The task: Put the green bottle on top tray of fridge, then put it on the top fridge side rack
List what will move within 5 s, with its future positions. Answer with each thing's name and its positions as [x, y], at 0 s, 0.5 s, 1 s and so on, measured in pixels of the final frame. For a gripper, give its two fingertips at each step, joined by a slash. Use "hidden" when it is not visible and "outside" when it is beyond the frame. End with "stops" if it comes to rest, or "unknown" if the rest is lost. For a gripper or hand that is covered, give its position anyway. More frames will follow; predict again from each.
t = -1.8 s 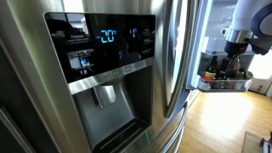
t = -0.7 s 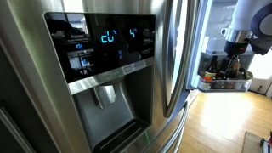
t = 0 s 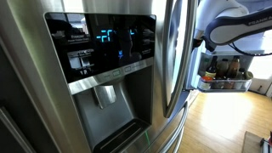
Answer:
gripper: [189, 54]/[184, 63] [173, 51]/[167, 59] [172, 51]/[166, 58] [157, 45]/[150, 50] [147, 48]/[139, 51] [144, 47]/[136, 50] [141, 47]/[133, 50] [139, 48]/[133, 50] [142, 43]/[137, 45] [149, 41]/[143, 43] [158, 30]/[152, 33]

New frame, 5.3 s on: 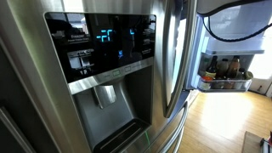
gripper: [162, 20]/[155, 22] [162, 3]/[154, 5] outside outside outside outside outside outside outside outside outside

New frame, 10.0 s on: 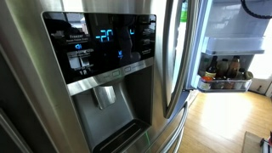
green bottle: [184, 9] [207, 16] [222, 20] [227, 19] [225, 21] [222, 27] [220, 32] [218, 36] stops
gripper: outside/[183, 1] [211, 8]/[202, 12] [227, 14]/[217, 20] [232, 12]/[222, 20] [229, 16]/[218, 22] [226, 24]/[215, 28] [225, 30]/[214, 31] [223, 36]/[213, 35] [224, 36]/[210, 35] [225, 35]/[209, 35] [228, 27]/[211, 28]

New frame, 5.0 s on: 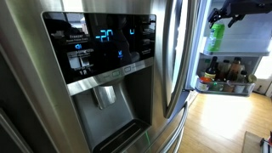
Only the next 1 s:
gripper: [228, 27]/[211, 28] [243, 11]/[222, 15] outside/[244, 1]

